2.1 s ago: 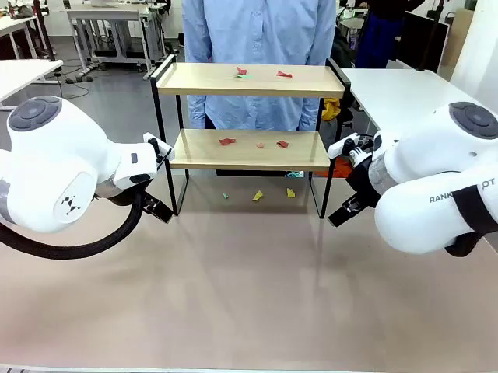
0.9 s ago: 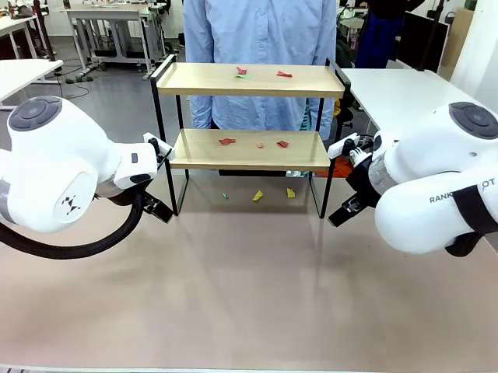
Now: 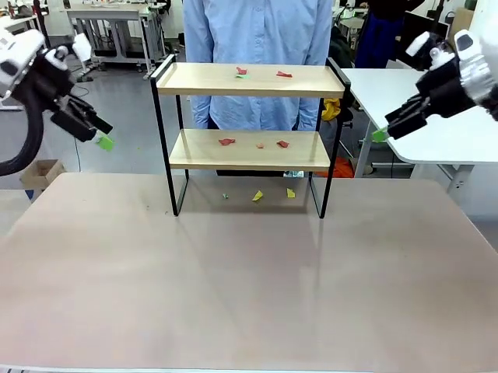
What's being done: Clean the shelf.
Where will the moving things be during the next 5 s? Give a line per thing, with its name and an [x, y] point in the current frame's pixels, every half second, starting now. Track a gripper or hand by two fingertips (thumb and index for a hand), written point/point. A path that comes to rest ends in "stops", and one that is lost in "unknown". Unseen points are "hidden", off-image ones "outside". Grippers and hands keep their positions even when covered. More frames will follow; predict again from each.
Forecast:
turquoise microfiber duster: [294, 155] [293, 155] [294, 154] [296, 153] [299, 150] [298, 151] [295, 154] [295, 154] [304, 145] [319, 131] [346, 108]
robot's left gripper: [113, 150]/[113, 133] [110, 154]/[113, 136] [110, 151]/[112, 133] [117, 140]/[123, 123] [113, 150]/[121, 130] [116, 152]/[123, 132] [101, 147]/[110, 129] stops
robot's right gripper: [386, 124]/[374, 140] [384, 131]/[377, 149] [387, 129]/[379, 146] [388, 129]/[387, 143] [392, 137]/[395, 151] [393, 137]/[396, 151] [393, 135]/[397, 148] [392, 129]/[397, 143] stops

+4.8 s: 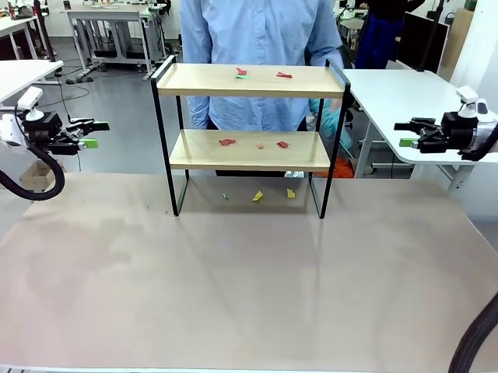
turquoise microfiber duster: [328, 123] [373, 85] [374, 96] [372, 94] [368, 91] [365, 89] [363, 88] [365, 89] stops
human hand: [324, 108]/[331, 117] [369, 84]/[377, 107] [371, 92]/[377, 117] [368, 90]/[374, 115] [365, 88]/[370, 112] [362, 85]/[368, 110] [361, 84]/[367, 110] [362, 85]/[368, 111] stops
robot's right gripper: [393, 129]/[399, 143] [393, 129]/[399, 143] [393, 129]/[399, 143] [396, 126]/[401, 139] [428, 67]/[428, 76] [440, 59]/[421, 62] [433, 79]/[409, 79] [436, 76]/[411, 77] [425, 66]/[390, 64] [419, 90]/[382, 89] [407, 113]/[371, 113]

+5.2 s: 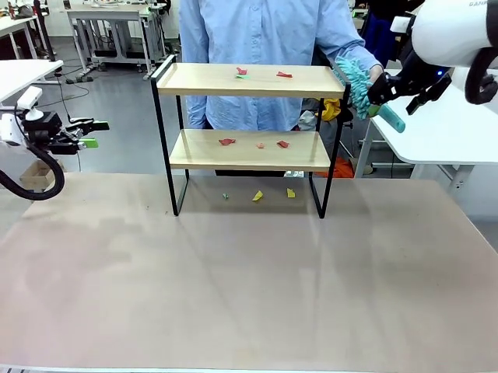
turquoise microfiber duster: [366, 92] [367, 92] [370, 91] [375, 90] [375, 92] [380, 99] [387, 106] [412, 155] [411, 205] [372, 245] [368, 252]
human hand: [363, 88]/[369, 113] [364, 87]/[369, 112] [368, 86]/[372, 112] [372, 84]/[377, 111] [347, 107]/[354, 123] outside outside outside outside outside [278, 130]/[282, 140]
robot's right gripper: [400, 117]/[373, 117] [388, 121]/[380, 121] [389, 124]/[383, 124] [396, 122]/[391, 122] [395, 124]/[390, 124] [395, 124]/[390, 124] [410, 132]/[405, 132] outside outside [451, 227]/[454, 230] [438, 234]/[441, 238]

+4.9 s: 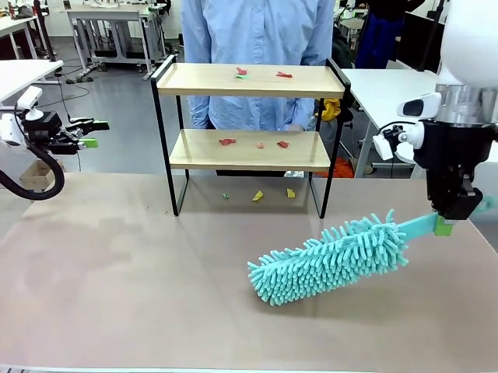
turquoise microfiber duster: [367, 252] [370, 255] [370, 255] [370, 255] [370, 255] [307, 207] [258, 173] [251, 167] [236, 154] [221, 141] [211, 137]
human hand: [283, 136]/[288, 145] [258, 108]/[261, 118] [259, 114]/[259, 124] [259, 120]/[258, 130] [259, 127]/[257, 136] [284, 99]/[288, 106] [298, 140]/[303, 152] outside outside outside outside
robot's right gripper: [437, 234]/[439, 237] [440, 235]/[442, 239] [440, 235]/[442, 239] [440, 235]/[442, 239] [438, 235]/[441, 238] [380, 217]/[379, 220] [306, 201]/[301, 203] [297, 201]/[292, 203] [271, 193]/[265, 195] [249, 185]/[243, 186] [220, 169]/[213, 169]

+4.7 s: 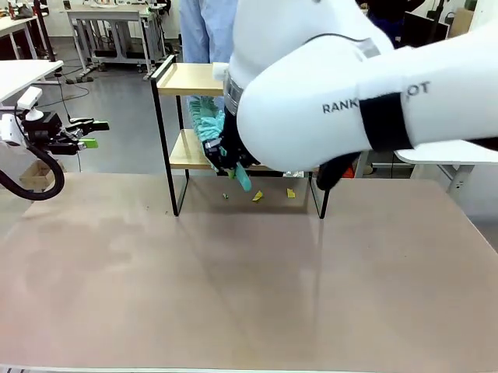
turquoise microfiber duster: [216, 136] [208, 137] [201, 138] [203, 139] [221, 140] [238, 141] [284, 148] [319, 147] [298, 144] [277, 163] [312, 214]
red paper scrap: hidden hidden hidden [282, 144] [282, 144] [282, 144] hidden [335, 191] [334, 199] [334, 199] hidden
robot's right gripper: [236, 178]/[230, 178] [208, 169]/[202, 168] [195, 170]/[189, 169] [194, 180]/[188, 179] [197, 181]/[191, 180] [231, 185]/[225, 183] [288, 194]/[283, 192] [327, 191]/[321, 190] [319, 188]/[312, 186] [298, 187]/[292, 186] [373, 239]/[370, 241]

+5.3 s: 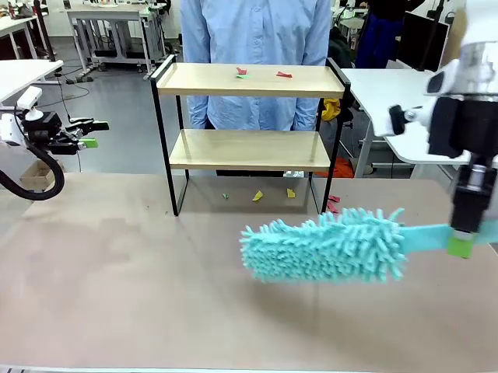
turquoise microfiber duster: [368, 244] [384, 258] [397, 269] [397, 269] [397, 269] [397, 269] [396, 267] [395, 257] [325, 154] [255, 50] [224, 33]
human hand: outside outside outside outside [254, 39]/[257, 48] [255, 57]/[254, 67] [255, 57]/[254, 67] [251, 56]/[254, 67] outside outside outside
robot's right gripper: [450, 254]/[449, 257] outside [496, 285]/[496, 289] outside/[496, 289] outside/[496, 289] outside/[496, 289] outside/[496, 289] [495, 278]/[494, 280] [432, 162]/[427, 161] [270, 52]/[261, 45] [231, 54]/[223, 48]

